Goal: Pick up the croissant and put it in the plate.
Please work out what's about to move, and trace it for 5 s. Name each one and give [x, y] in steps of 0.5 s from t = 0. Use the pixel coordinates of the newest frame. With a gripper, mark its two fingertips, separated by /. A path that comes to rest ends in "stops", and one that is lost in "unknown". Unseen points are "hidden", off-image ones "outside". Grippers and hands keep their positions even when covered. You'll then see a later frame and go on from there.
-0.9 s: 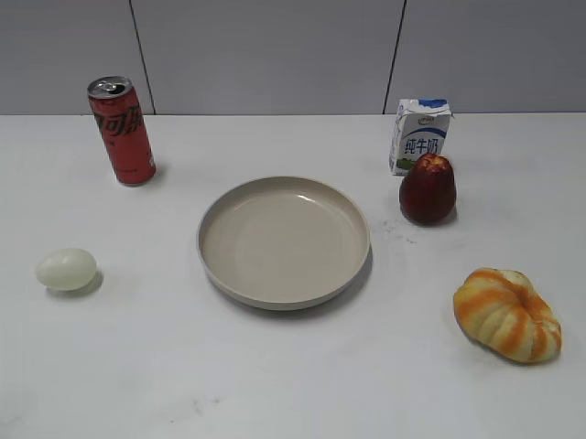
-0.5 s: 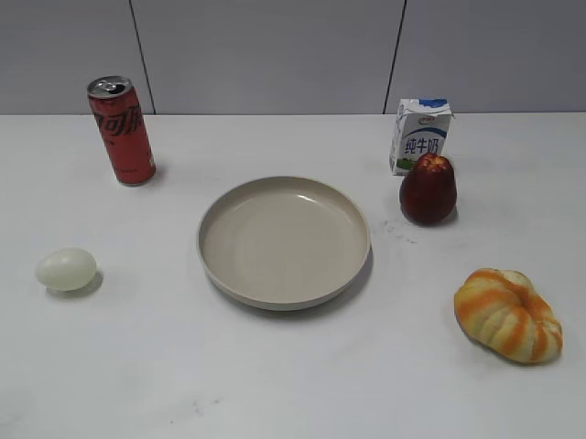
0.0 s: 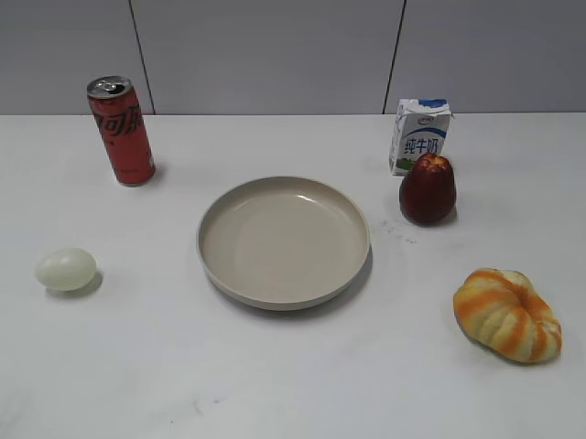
orange-striped croissant: [507, 315] [507, 315] [507, 315] [507, 315] [508, 316] [446, 249] [343, 176] [283, 230] [260, 247] stops
robot's right gripper: outside outside [488, 272]/[535, 259] [473, 315]/[519, 304] [465, 327]/[505, 317] [464, 292]/[483, 285] [291, 157]/[305, 146] [259, 252]/[271, 240] [231, 250]/[264, 218] [359, 133]/[399, 118] [553, 80]/outside

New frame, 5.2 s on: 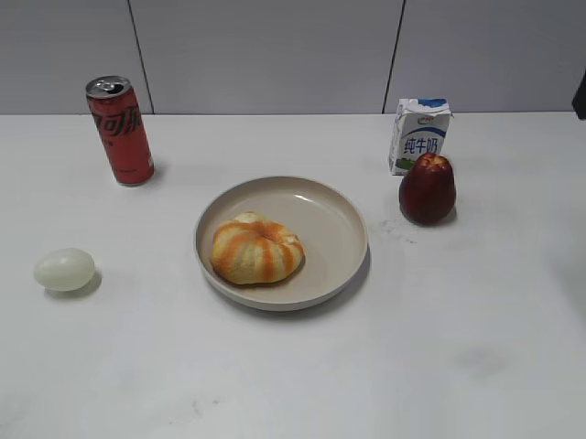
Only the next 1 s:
robot's right gripper: [581, 105]/outside outside outside

